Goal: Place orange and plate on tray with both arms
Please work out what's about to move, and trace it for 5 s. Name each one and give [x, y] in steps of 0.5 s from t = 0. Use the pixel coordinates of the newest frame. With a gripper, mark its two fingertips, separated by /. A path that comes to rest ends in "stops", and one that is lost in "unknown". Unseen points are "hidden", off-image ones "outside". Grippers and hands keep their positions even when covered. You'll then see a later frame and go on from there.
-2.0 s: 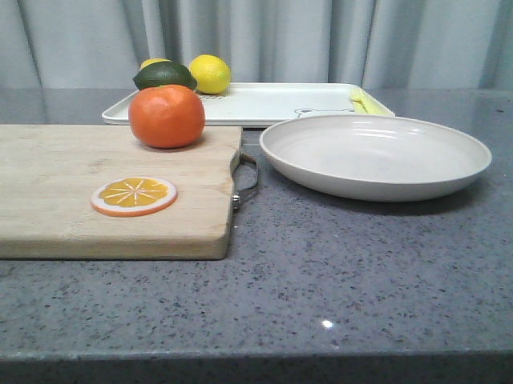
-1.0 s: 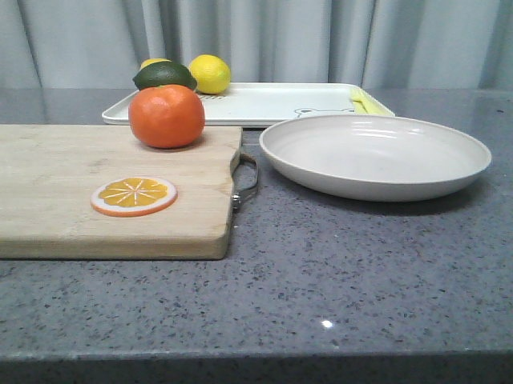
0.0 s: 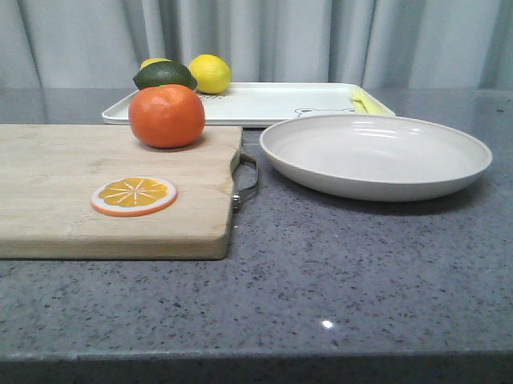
whole orange: [167, 116] [167, 116] [167, 116] [167, 116] [167, 116] [168, 116] [170, 117] [196, 106] [323, 70] [351, 130] [354, 139]
robot's left gripper: outside outside outside outside [164, 51]/[214, 49] [169, 92]/[218, 95] [178, 118]/[213, 121] [212, 105]/[245, 105] [336, 68]/[380, 70] [364, 126]/[408, 133] [357, 126]/[413, 136]

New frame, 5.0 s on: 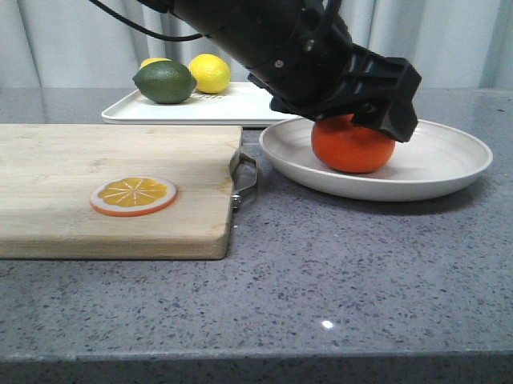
robot's left gripper: [357, 126]/[413, 136] [326, 19]/[392, 19] outside outside outside stops
robot's right gripper: outside outside outside outside outside [479, 109]/outside [460, 134]/outside [454, 136]/[508, 163] [453, 149]/[503, 173] [459, 152]/[497, 171] [472, 164]/[483, 170]

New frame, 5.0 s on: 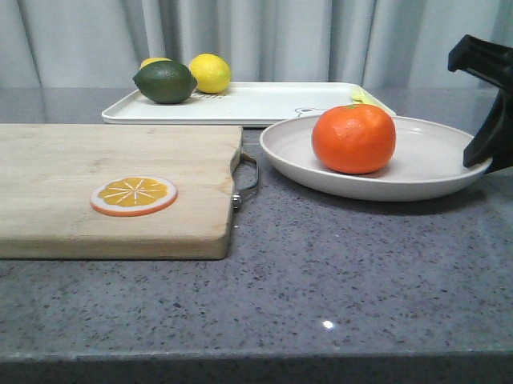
whole orange: [354, 139] [343, 81] [333, 23] [308, 22] [290, 56] [283, 86] [281, 92] stops
round white plate: [375, 157] [354, 95] [333, 33] [300, 34] [283, 64] [277, 90] [275, 96] stops
robot's right gripper: [472, 164]/[483, 170] [471, 165]/[475, 167] [429, 30]/[433, 33] [367, 41]/[370, 43] [343, 61]/[346, 62] [333, 101]/[336, 102] [333, 101]/[335, 102] [323, 87]/[343, 96] outside outside outside

